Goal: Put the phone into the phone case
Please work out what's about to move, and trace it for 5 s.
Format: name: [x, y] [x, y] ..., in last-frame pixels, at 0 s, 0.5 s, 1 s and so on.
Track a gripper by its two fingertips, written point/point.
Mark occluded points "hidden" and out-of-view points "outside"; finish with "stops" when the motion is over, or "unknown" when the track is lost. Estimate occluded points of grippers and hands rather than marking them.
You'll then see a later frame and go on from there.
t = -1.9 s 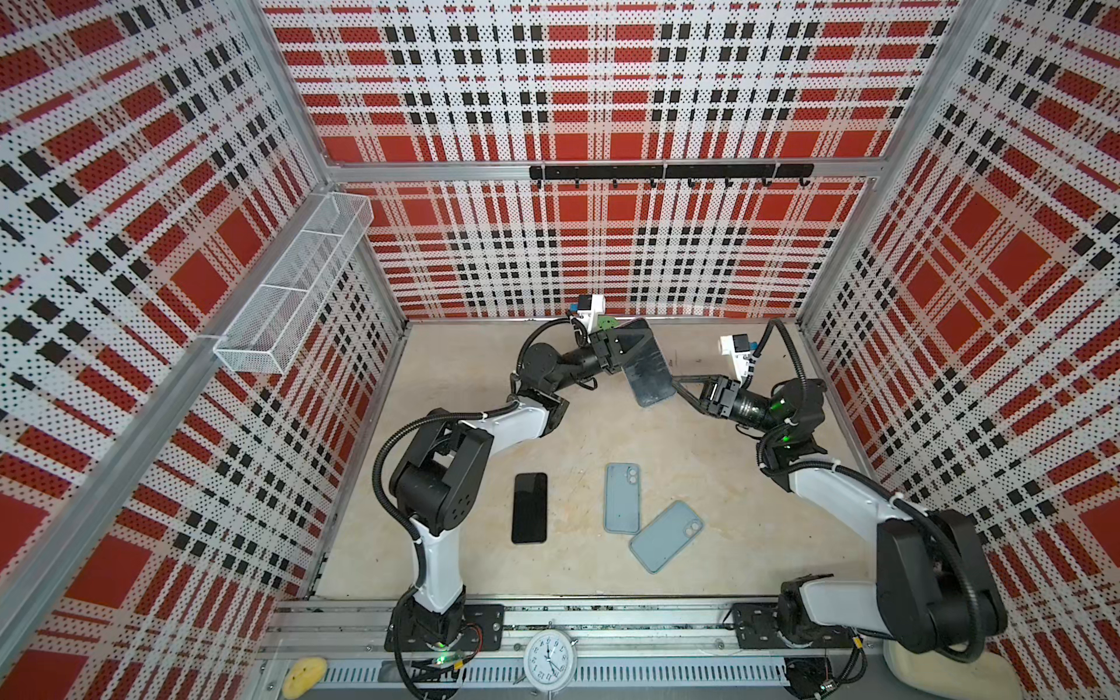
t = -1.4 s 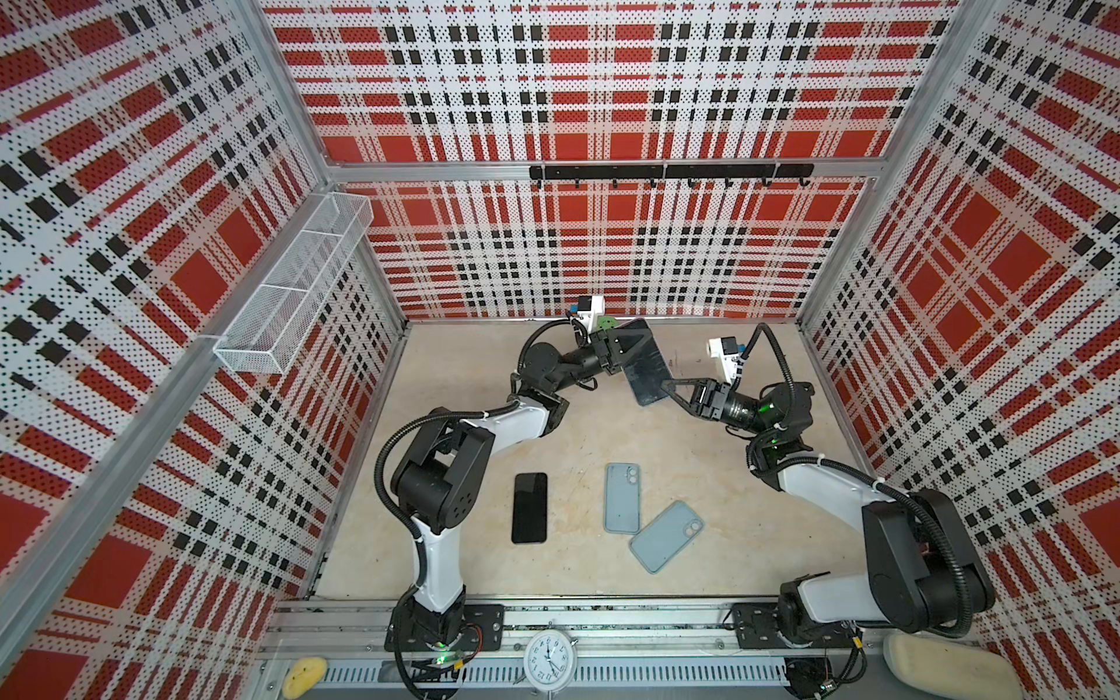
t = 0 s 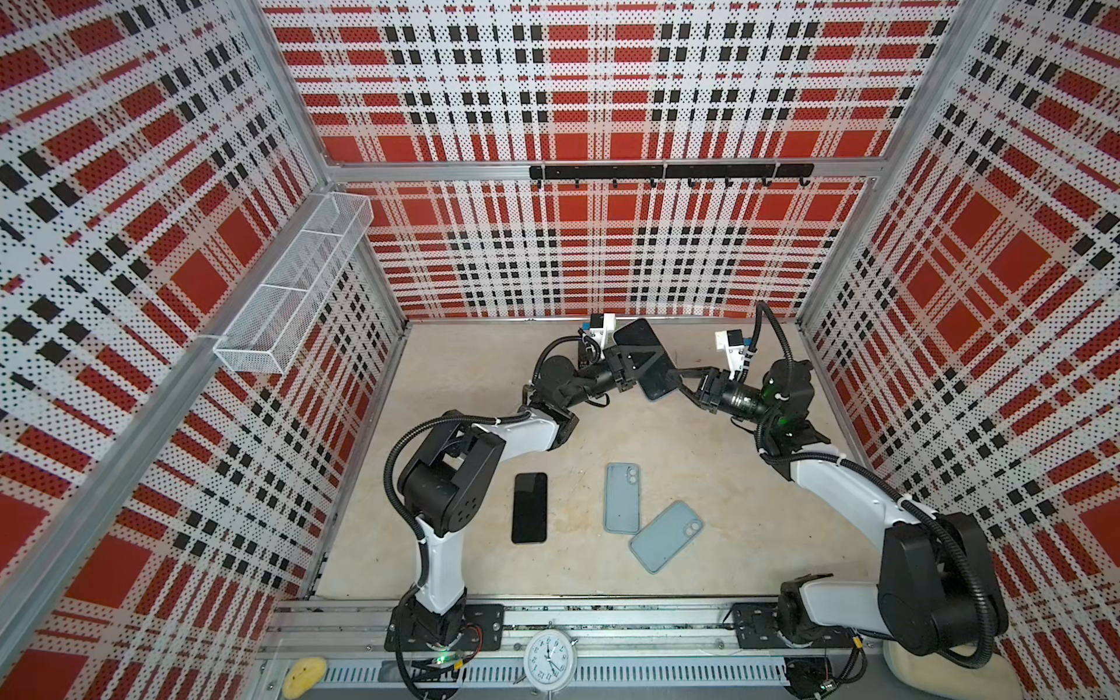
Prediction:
black phone: [647, 359] [651, 359] [649, 355] [647, 351] [644, 348] [643, 349] [647, 359] [647, 365] [644, 370] [645, 381] [648, 380]
robot's left gripper: [664, 353]/[664, 352] [667, 351]/[668, 350] [665, 347]/[665, 346] [662, 342]/[662, 340] [658, 339]/[658, 338] [657, 338]/[657, 337] [662, 351]/[662, 350] [663, 362]/[663, 361] [660, 363]/[660, 363] [661, 382]/[661, 381] [671, 380]/[671, 379]
robot's right gripper: [669, 371]/[670, 375] [671, 369]/[672, 373] [665, 373]/[665, 374] [656, 375]/[656, 379] [646, 374]/[646, 376] [644, 373]/[644, 376] [657, 379]/[660, 385] [664, 389]/[668, 389] [665, 386]/[669, 387] [674, 356]/[679, 358] [658, 355]/[660, 356]

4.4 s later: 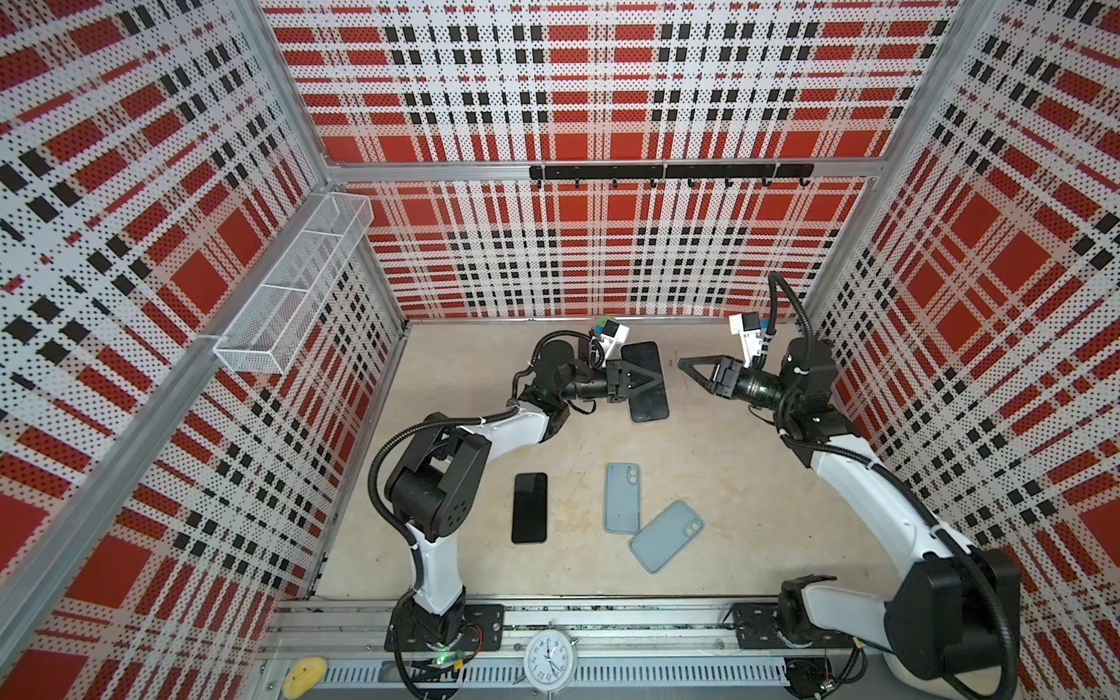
black phone: [644, 381] [647, 380] [651, 379] [660, 383] [677, 397] [681, 406] [676, 412] [671, 410] stops
robot's left gripper: [660, 379]/[660, 378] [669, 380]/[670, 380] [671, 379]/[672, 378] [660, 372]/[665, 369] [606, 351]/[620, 351] [558, 337]/[594, 348] [537, 342]/[574, 353] [520, 346]/[554, 353] [521, 348]/[555, 355] [519, 352]/[555, 357] [516, 359]/[551, 362]
robot's right gripper: [679, 362]/[685, 363] [660, 356]/[662, 358] [658, 353]/[658, 354] [666, 350]/[667, 351] [687, 367]/[688, 368] [686, 391]/[688, 393] [680, 392]/[683, 394] [675, 392]/[677, 393] [674, 392]/[678, 395] [672, 395]/[683, 402] [668, 408]/[684, 416]

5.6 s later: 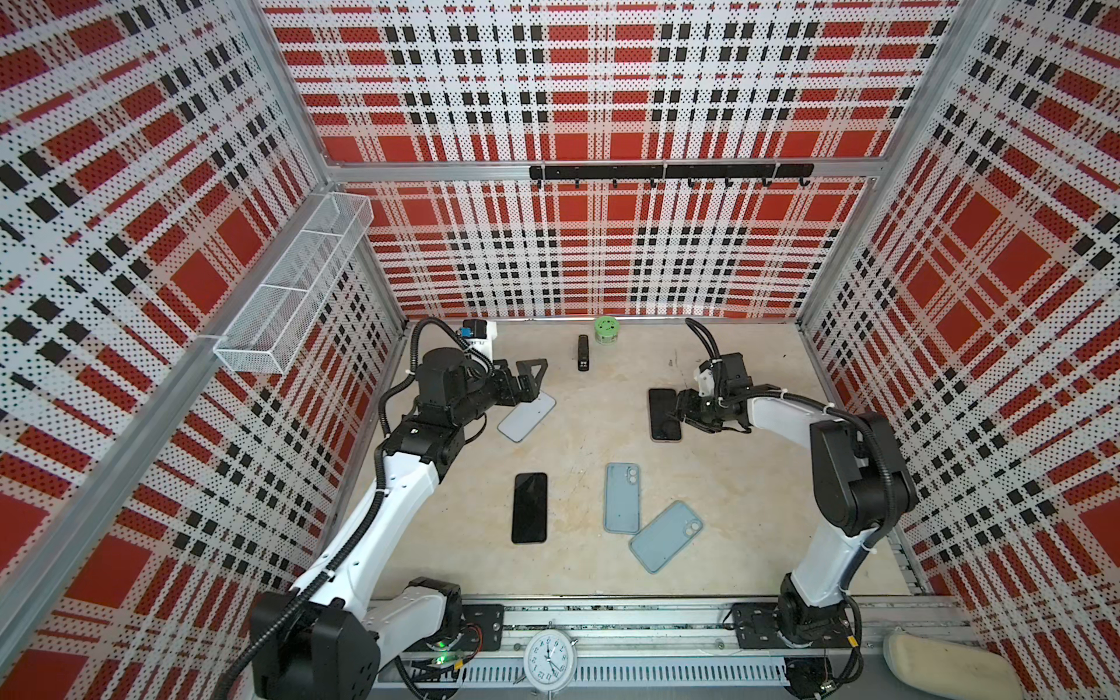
white phone: [527, 415] [527, 415] [527, 415] [527, 415] [528, 416] [543, 428] [567, 446] stops
robot's left gripper: [506, 363]/[543, 363] [456, 411]/[481, 386] [464, 442]/[499, 419] [484, 416]/[516, 397] [508, 406]/[538, 393] [540, 415]/[567, 408] [565, 426]/[594, 421] [515, 417]/[548, 403] [519, 444]/[548, 425] [530, 450]/[558, 431] [540, 458]/[567, 438]
robot's right gripper: [667, 410]/[685, 418] [693, 381]/[715, 386] [659, 417]/[686, 416] [616, 402]/[641, 403] [605, 403]/[628, 406] [606, 398]/[629, 401] [624, 411]/[648, 416] [613, 416]/[636, 421] [596, 431]/[618, 437] [590, 431]/[611, 438] [585, 430]/[604, 438]

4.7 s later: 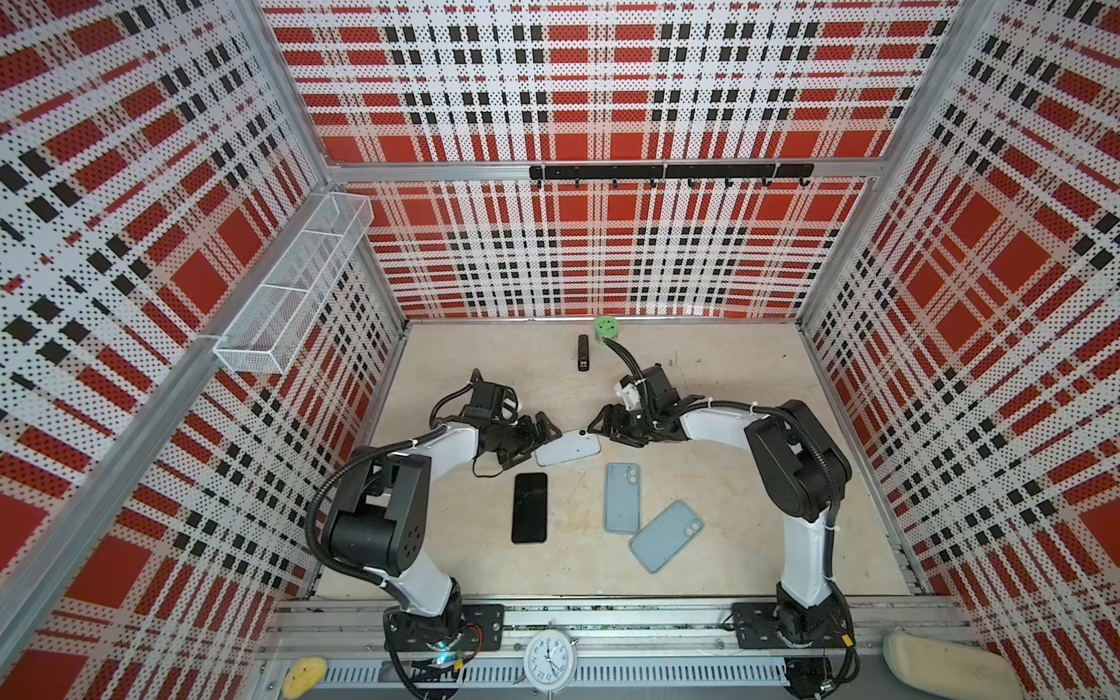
robot's left gripper: [533, 454]/[562, 436] [544, 456]/[570, 437] [555, 429]/[577, 411] [533, 454]/[562, 434] [541, 454]/[568, 435] [545, 447]/[570, 426] [561, 424]/[584, 405] [520, 436]/[549, 417] [533, 445]/[561, 426] stops

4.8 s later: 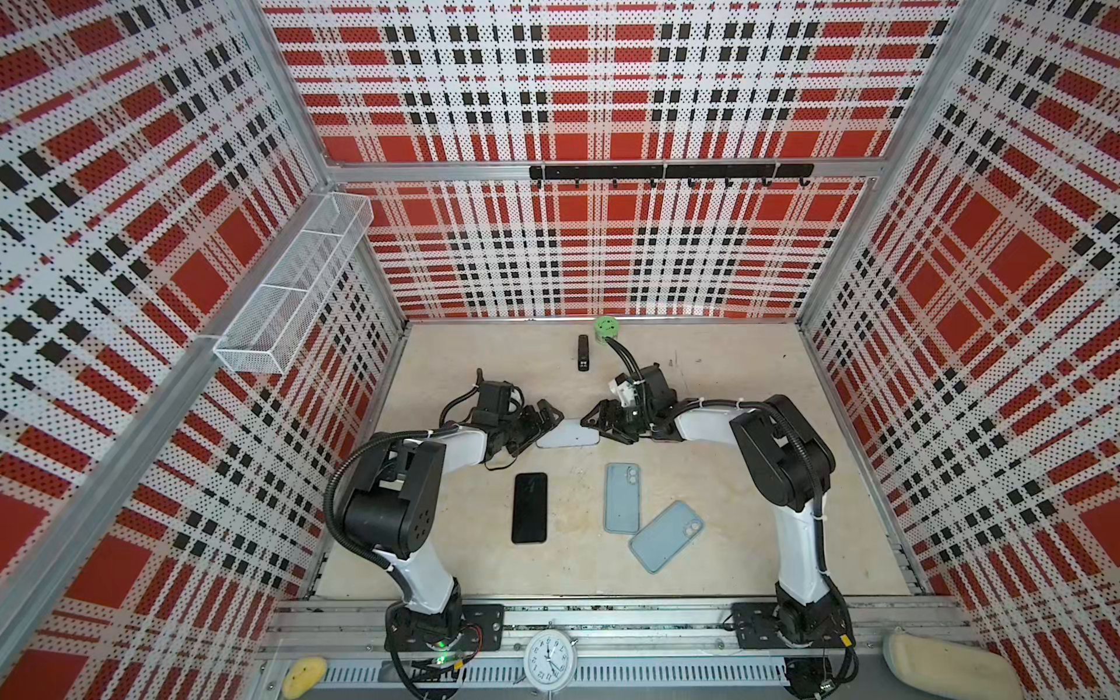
white phone: [567, 434] [569, 432] [569, 429] [568, 422] [567, 416] [569, 415] [570, 413] [578, 403] [592, 396] [599, 401] [603, 406]
robot's left gripper: [539, 438]/[565, 418] [541, 439]/[566, 419] [541, 439]/[566, 419] [543, 441]/[568, 420] [557, 450]/[580, 430] [555, 450]/[577, 429] [556, 449]/[577, 428] [552, 439]/[573, 418] [544, 384]/[571, 378] [576, 399]/[594, 403] [591, 412]/[597, 415]
robot's right gripper: [580, 424]/[597, 433] [582, 423]/[598, 433] [582, 414]/[597, 424] [577, 397]/[589, 405] [567, 414]/[578, 422] [573, 420]/[582, 425] [580, 419]/[582, 420] [585, 415]/[586, 416] [614, 387]/[615, 387] [616, 406]/[617, 406] [625, 405]/[625, 405]

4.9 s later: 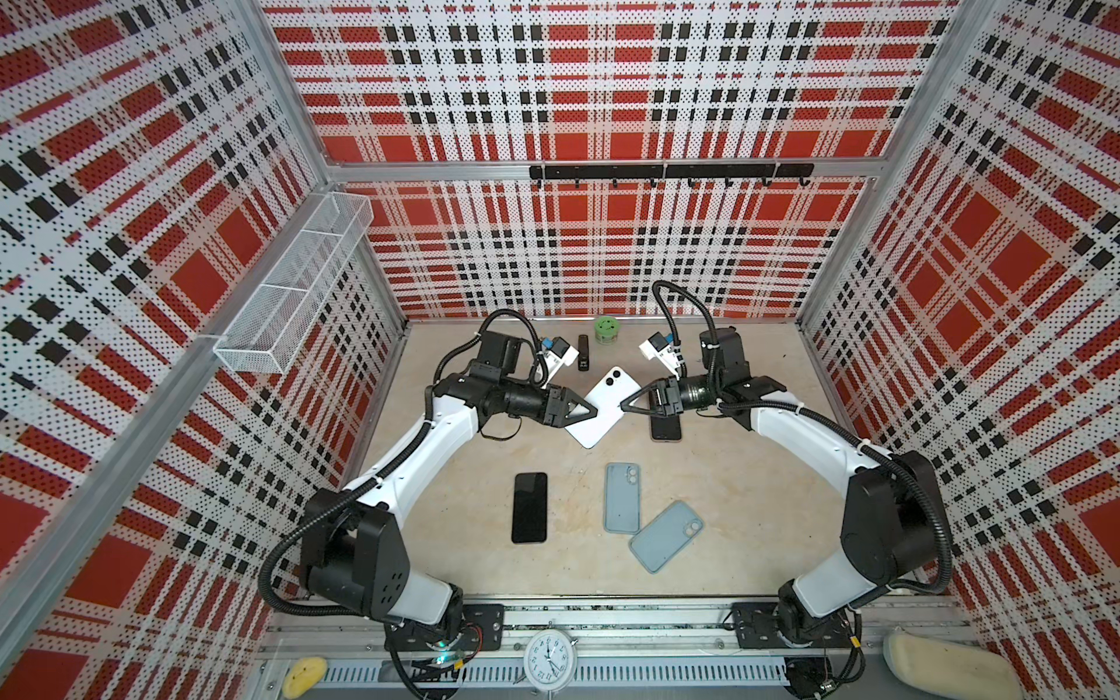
white phone: [602, 406] [609, 404] [602, 395] [600, 377] [613, 388] [617, 384] [623, 380] [625, 376] [643, 362] stops
robot's left gripper: [589, 411]/[597, 414] [598, 412]/[600, 413] [592, 403]/[594, 404] [593, 398]/[594, 400] [598, 394]/[599, 396] [609, 389]/[610, 391] [611, 387]/[611, 389] [609, 376]/[614, 393] [591, 366]/[616, 401] [578, 380]/[606, 398] [612, 376]/[617, 375]
robot's right gripper: [623, 406]/[623, 406] [630, 398]/[629, 399] [636, 379]/[647, 384] [645, 366]/[658, 377] [640, 372]/[647, 390] [634, 370]/[637, 384] [633, 377]/[633, 381] [633, 381]/[634, 383] [662, 357]/[663, 359] stops

